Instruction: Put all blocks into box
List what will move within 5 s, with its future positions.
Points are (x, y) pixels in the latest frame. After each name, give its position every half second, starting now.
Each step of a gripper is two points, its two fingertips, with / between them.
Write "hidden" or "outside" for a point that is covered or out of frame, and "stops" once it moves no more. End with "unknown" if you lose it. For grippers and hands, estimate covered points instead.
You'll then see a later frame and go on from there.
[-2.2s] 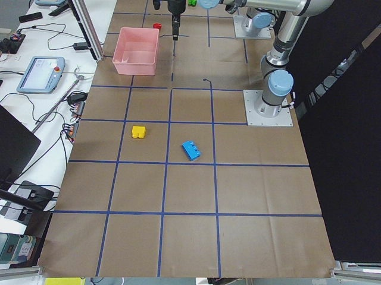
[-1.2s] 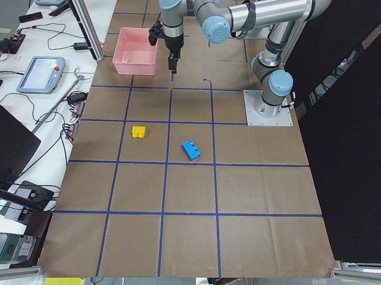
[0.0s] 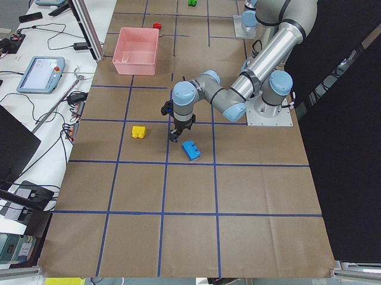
blue block: (191, 150) (191, 150) (191, 150) (191, 150) (191, 148) (190, 146) (189, 144) (173, 115) (158, 86) (144, 65) (136, 59)
robot's left gripper: (176, 141)/(188, 130) (181, 154)/(193, 144) (184, 153)/(197, 144) (185, 153)/(198, 144) (187, 153)/(199, 144) (189, 151)/(195, 146) (190, 144)/(191, 143) (180, 124)/(181, 123) (160, 90)/(161, 89) (143, 61)/(143, 60) (134, 47)/(135, 45)
robot's right gripper: outside outside outside (189, 1)/outside (192, 5)/outside (194, 4)/outside (193, 1)/outside outside outside outside (153, 7)/(155, 2)

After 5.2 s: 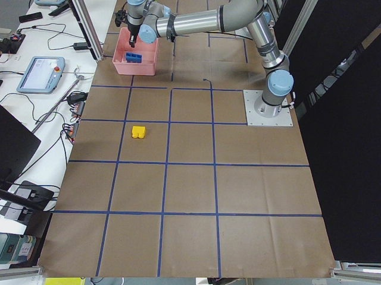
yellow block: (139, 132) (139, 132) (139, 132) (139, 132) (139, 132) (139, 132) (139, 132) (136, 117) (132, 94) (129, 71) (139, 60)
robot's left gripper: (133, 47)/(135, 43) (131, 52)/(134, 40) (129, 82)/(132, 69) (134, 115)/(136, 102) (134, 130)/(139, 116) (134, 137)/(140, 124) (137, 139)/(142, 126) (139, 138)/(143, 127) (134, 121)/(137, 113) (131, 78)/(133, 70) (138, 56)/(139, 53)
robot's right gripper: (152, 9)/(154, 4) (149, 16)/(152, 11) (146, 34)/(149, 29) (142, 38)/(147, 30) (148, 24)/(150, 16) (154, 8)/(154, 1) (158, 4)/outside (162, 16)/(158, 11) (164, 27)/(158, 22) (163, 31)/(158, 25) (160, 31)/(156, 26)

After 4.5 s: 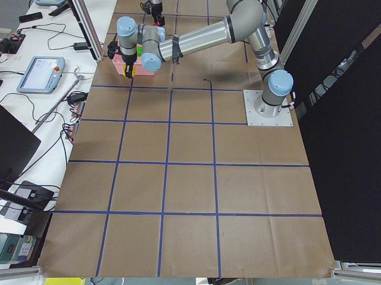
yellow block: (129, 71) (139, 60) (146, 63) stops
red block: (157, 26) hidden hidden hidden (140, 15) (140, 23) (140, 34) (142, 34) (144, 28) (139, 26) (135, 23)
robot's left gripper: (131, 78)/(133, 70) (138, 56)/(139, 53) (141, 54)/(143, 47) (156, 48)/(159, 37) (171, 44)/(174, 33) (180, 45)/(181, 33) (182, 43)/(184, 31) stops
robot's right gripper: (163, 31)/(158, 25) (160, 31)/(156, 26) (155, 26)/(153, 24) (146, 10)/(144, 8) (141, 12)/(141, 9) (140, 35)/(141, 32) (142, 43)/(143, 37) (143, 38)/(144, 30) (145, 33)/(144, 25) (142, 32)/(138, 24) (135, 28)/(136, 19)

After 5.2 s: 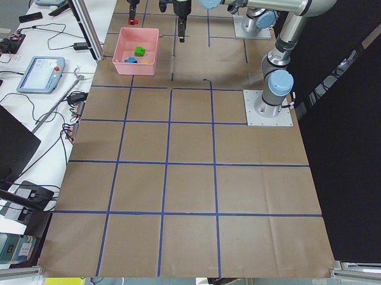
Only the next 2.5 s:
red block: (133, 22) (137, 35) (139, 44) stops
robot's right gripper: (133, 26)/(135, 18) (134, 26)/(138, 19) (137, 29)/(143, 22) (145, 12)/(150, 5) outside outside

